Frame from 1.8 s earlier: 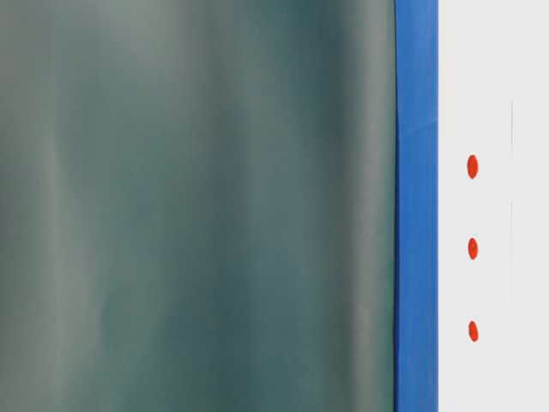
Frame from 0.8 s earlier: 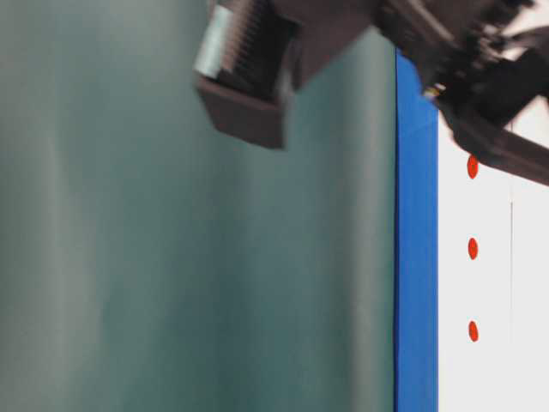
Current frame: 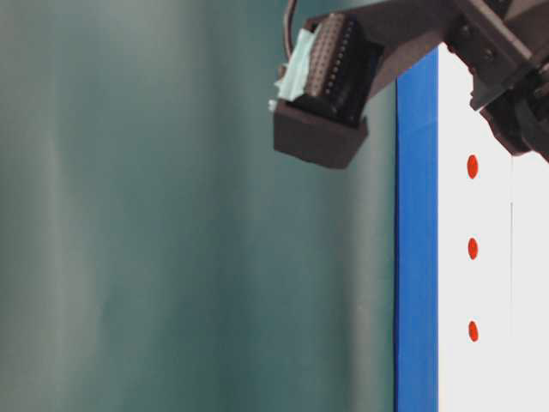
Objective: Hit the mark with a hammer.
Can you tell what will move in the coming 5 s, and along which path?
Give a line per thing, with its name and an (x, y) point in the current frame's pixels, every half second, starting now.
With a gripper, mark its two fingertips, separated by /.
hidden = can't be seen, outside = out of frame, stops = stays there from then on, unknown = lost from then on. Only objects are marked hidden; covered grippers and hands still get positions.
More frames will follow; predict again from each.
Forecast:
wooden mallet: hidden hidden hidden (284, 266) (248, 263) (212, 263) (190, 266) (190, 266) (191, 266) (193, 266) (200, 266)
right gripper: (547, 206)/(547, 219) (465, 225)/(461, 234) (381, 244)/(372, 249) (306, 261)/(292, 262) (270, 268)/(244, 270) (235, 274)/(200, 275) (215, 276)/(177, 276) (215, 276)/(177, 276) (216, 276)/(178, 276) (217, 275)/(179, 275) (239, 262)/(185, 266)

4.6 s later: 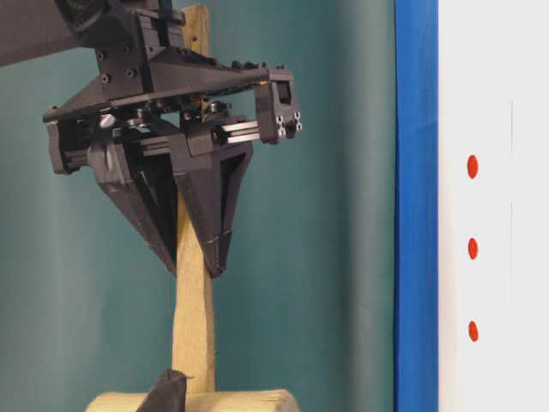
wooden mallet: (194, 266) (202, 266) (209, 266) (219, 266) (228, 266) (238, 266) (241, 266) (257, 258) (263, 243) (259, 227) (279, 215)
right gripper: (217, 275)/(179, 275) (246, 258)/(187, 263) (274, 242)/(195, 252) (280, 243)/(221, 252) (285, 245)/(247, 253) (290, 246)/(273, 253) (291, 245)/(275, 251) (304, 236)/(288, 243) (308, 217)/(293, 225) (303, 195)/(289, 202) (322, 180)/(309, 187)
left gripper: (178, 373)/(189, 367) (183, 370)/(194, 366) (189, 367)/(199, 364) (201, 371)/(203, 362) (214, 375)/(208, 360) (226, 379)/(212, 358) (225, 381)/(210, 357) (218, 399)/(210, 367) outside outside outside

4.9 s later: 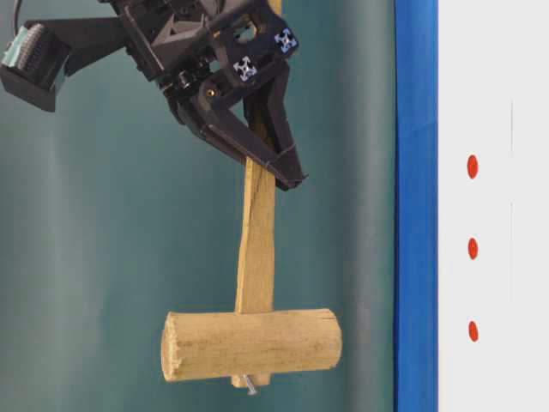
wooden mallet: (256, 215) (362, 218) (373, 207) (323, 187) (297, 170) (353, 160) (244, 130) (365, 117) (348, 136) (289, 161) (256, 207)
right gripper: (298, 182)/(286, 189) (409, 174)/(396, 180) (420, 155)/(407, 162) (368, 130)/(355, 137) (339, 106)/(326, 113) (390, 85)/(377, 92) (305, 28)/(292, 36) (433, 3)/(419, 5) (412, 27)/(399, 30) (347, 61)/(334, 66) (309, 132)/(297, 138)

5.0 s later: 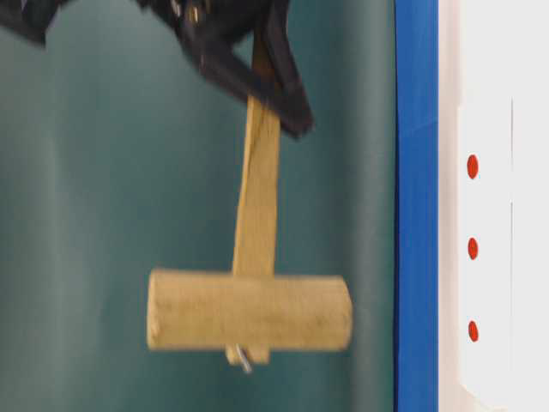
wooden mallet: (256, 206) (267, 236) (268, 236) (267, 236) (267, 236) (278, 237) (295, 239) (301, 240) (305, 241) (297, 241) (281, 240)
right gripper: (309, 129)/(297, 135) (318, 197)/(305, 205) (319, 197)/(306, 205) (319, 197)/(306, 205) (319, 197)/(306, 205) (320, 198)/(301, 205) (320, 198)/(293, 205) (315, 202)/(280, 209) (313, 203)/(277, 212) (336, 208)/(302, 217) (367, 215)/(346, 224)
left gripper: outside outside (279, 402)/(244, 403) (287, 355)/(246, 356) (291, 329)/(248, 334) (294, 329)/(257, 336) (302, 332)/(271, 339) (286, 330)/(306, 339) (266, 323)/(318, 339) (248, 316)/(310, 334) (232, 309)/(295, 327)

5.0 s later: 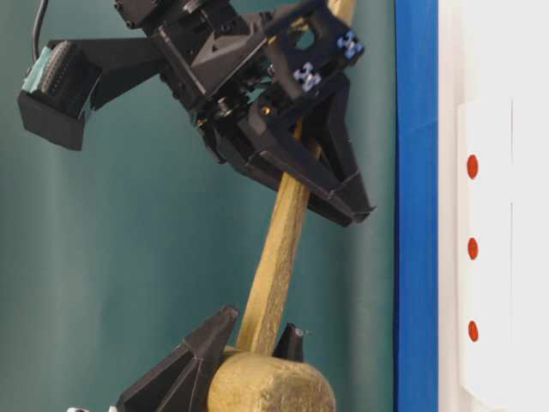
wooden mallet: (281, 240) (282, 241) (283, 238) (275, 221) (268, 207) (281, 206) (353, 232) (398, 249) hidden hidden hidden
right gripper: (366, 215)/(347, 224) (368, 215)/(348, 225) (367, 205)/(348, 215) (360, 160)/(342, 171) (355, 129)/(338, 140) (373, 121)/(356, 133) (467, 124)/(445, 140) (532, 147)/(513, 165) (546, 205)/(542, 219) (547, 219)/(547, 232) (547, 219)/(547, 235)
left gripper: (232, 309)/(295, 327) (232, 311)/(298, 330) (239, 325)/(307, 345) (259, 374)/(322, 386) (271, 404)/(330, 410) outside outside outside outside outside outside

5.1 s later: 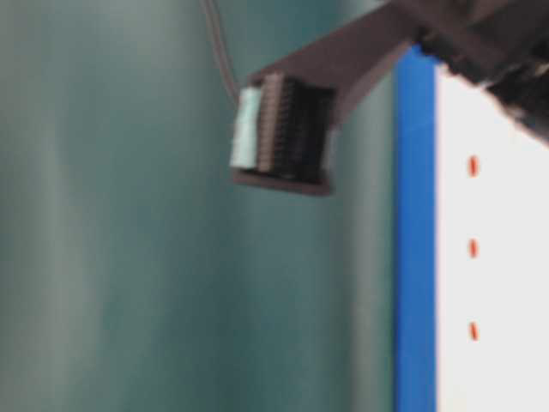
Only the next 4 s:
right gripper: (547, 219)/(547, 236) (525, 207)/(494, 230) (478, 195)/(429, 220) (337, 183)/(319, 197) (305, 163)/(290, 172) (211, 58)/(201, 65) outside outside outside

